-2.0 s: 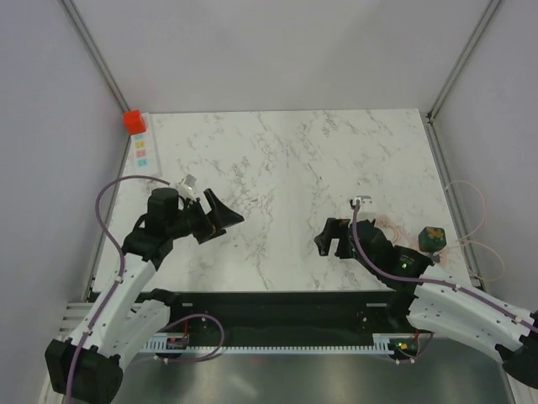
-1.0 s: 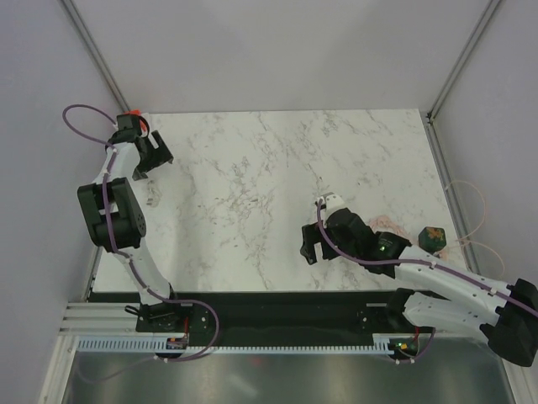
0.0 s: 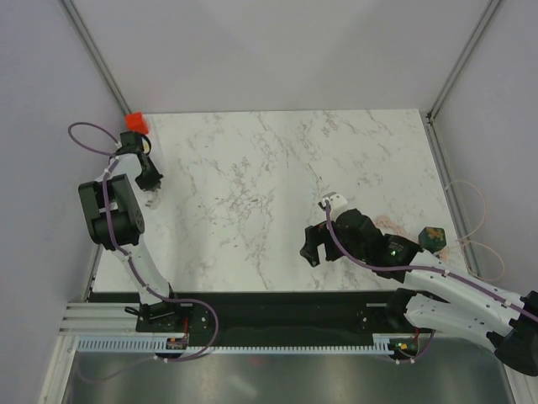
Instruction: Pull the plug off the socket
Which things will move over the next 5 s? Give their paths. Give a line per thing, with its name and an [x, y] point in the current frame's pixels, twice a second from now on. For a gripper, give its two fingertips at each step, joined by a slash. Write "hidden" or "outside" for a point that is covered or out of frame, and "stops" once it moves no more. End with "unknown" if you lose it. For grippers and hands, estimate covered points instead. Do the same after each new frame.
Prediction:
white power strip: [146, 151] [198, 191] [240, 207] stops
red cube plug: [136, 124] [190, 160] [241, 176] [242, 177] [242, 177] [242, 177] hidden hidden hidden hidden hidden
robot's left gripper: [158, 188]/[158, 188] [216, 232]/[216, 232] [228, 257]/[245, 249] [240, 226]/[250, 222] [222, 217]/[234, 208] [234, 224]/[239, 220] [237, 219]/[237, 219] [239, 214]/[239, 214] stops
robot's right gripper: [301, 252]/[324, 240] [301, 254]/[325, 243] [299, 259]/[323, 249] [281, 238]/[306, 229] [246, 174]/[274, 171] [236, 168]/[263, 168] [228, 171]/[254, 170] [232, 173]/[255, 172] stops

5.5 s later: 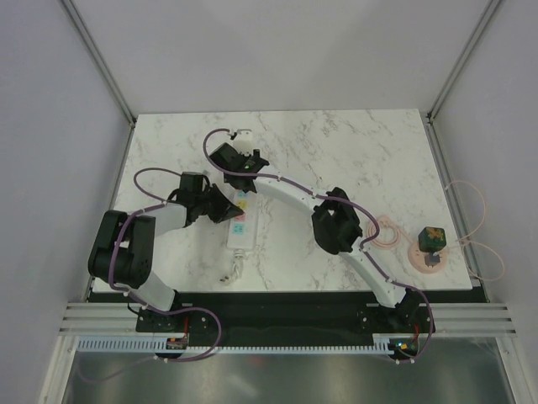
red cube plug: hidden hidden hidden hidden [275, 155] [288, 159] [290, 166] [292, 170] [299, 168] stops
robot's left gripper: [242, 212]/[242, 212] [243, 210]/[243, 210] [245, 211]/[245, 211] [242, 211]/[242, 211] [238, 205]/[246, 200] [237, 212]/[245, 209] [234, 213]/[246, 208] [236, 211]/[253, 208] [232, 213]/[252, 210] [235, 205]/[257, 204] [237, 209]/[260, 211]
robot's right gripper: [236, 172]/[255, 172] [236, 171]/[255, 171] [236, 152]/[255, 153] [247, 154]/[266, 155] [274, 147]/[293, 150] [294, 154]/[307, 160] [286, 159]/[297, 165] [286, 162]/[300, 167] [294, 154]/[315, 159] [316, 163]/[343, 166] [322, 191]/[349, 192]

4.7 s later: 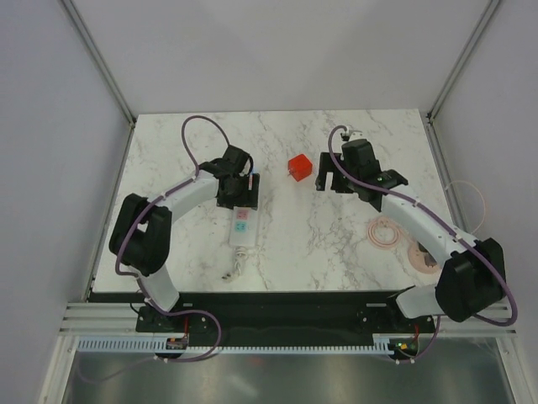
white power strip: [246, 205] [249, 205] [244, 198] [226, 182] [207, 174] stops
red cube plug: [300, 167] [300, 167] [300, 167] [300, 167] [300, 167] [300, 167] [293, 167] [273, 168] [258, 169] stops
robot's left gripper: [235, 207]/[256, 207] [237, 209]/[260, 212] [237, 204]/[259, 207] [202, 177]/[224, 181] [194, 174]/[219, 179] [210, 164]/[237, 163] [230, 176]/[253, 175] [234, 176]/[256, 174] [235, 176]/[257, 175] [239, 174]/[260, 173] [240, 176]/[261, 175]
robot's right gripper: [318, 182]/[346, 183] [323, 195]/[350, 195] [324, 205]/[351, 204] [322, 208]/[348, 206] [317, 207]/[343, 208] [300, 170]/[324, 176] [300, 159]/[311, 165] [266, 159]/[276, 166] [297, 160]/[314, 168] [360, 209]/[376, 216] [368, 226]/[381, 232]

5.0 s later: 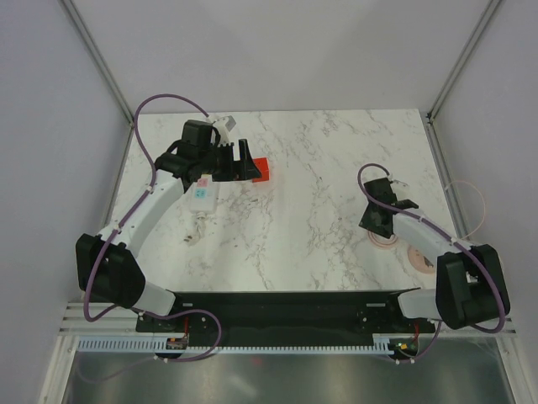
round pink socket: [427, 256] [425, 256] [379, 242] [355, 237] [351, 237] [351, 237] [351, 237] [332, 237] [319, 237] stops
coiled pink cord: [384, 232] [382, 232] [335, 229] [311, 230] [307, 232] [306, 232] [305, 232] [288, 233] [275, 235] stops
dark green cube plug: hidden [430, 239] [398, 229] hidden hidden [348, 221] [347, 221] [330, 221] [316, 221] stops
small gray plug with thin cable: [432, 259] [430, 259] [386, 244] [361, 238] [356, 237] [356, 237] [356, 237] [337, 239] [323, 240] stops
robot's left gripper: [240, 176]/[261, 175] [241, 176]/[261, 175] [241, 176]/[261, 175] [241, 176]/[261, 175] [256, 184]/[273, 184] [304, 227]/[319, 231] [300, 234]/[318, 237] [271, 232]/[290, 232] [285, 228]/[289, 228] [308, 240]/[308, 240] [313, 241]/[313, 241]
robot's right gripper: [367, 226]/[380, 232] [364, 227]/[369, 229] [313, 227]/[317, 227] [282, 226]/[297, 224] [316, 209]/[346, 209] [343, 225]/[371, 231] [342, 226]/[371, 231] [330, 232]/[357, 232] [316, 239]/[337, 235] [320, 239]/[331, 237] [317, 239]/[330, 236]

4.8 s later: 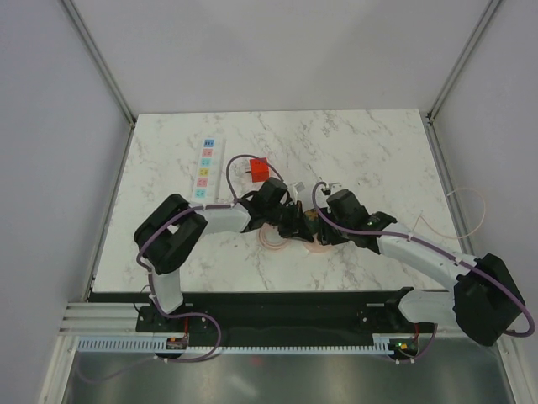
dark green cube plug: [314, 221] [314, 222] [315, 222] [318, 222] [320, 222] [321, 222] [320, 222] [321, 222] [324, 221] [328, 221] [323, 222]
robot's left gripper: [313, 240]/[313, 240] [313, 241]/[313, 241] [313, 241]/[313, 241] [315, 242]/[315, 242] [317, 242]/[317, 242] [307, 237]/[317, 237] [300, 250]/[311, 246] [308, 248]/[317, 243] [313, 244]/[313, 244] [314, 242]/[316, 240] [308, 246]/[319, 240]

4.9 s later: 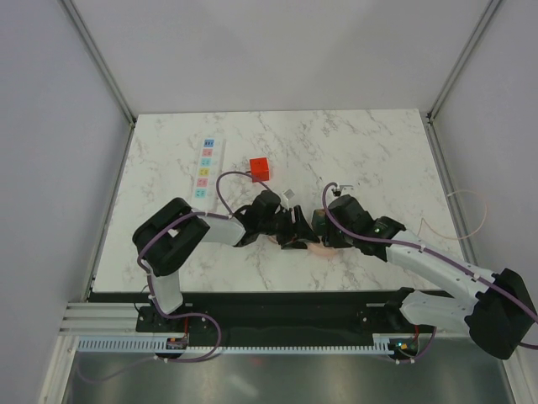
small gray plug with thin cable: [327, 242] [324, 244] [324, 245] [324, 245] [326, 246] [327, 246] [328, 242] [329, 231] [325, 172] [307, 140] [312, 156]
robot's right gripper: [323, 239]/[332, 238] [320, 242]/[329, 242] [321, 245]/[331, 245] [322, 243]/[332, 244] [324, 243]/[333, 244] [326, 243]/[334, 246] [324, 246]/[332, 247] [323, 233]/[332, 234] [328, 173]/[338, 174] [306, 137]/[315, 138] [312, 155]/[320, 156]

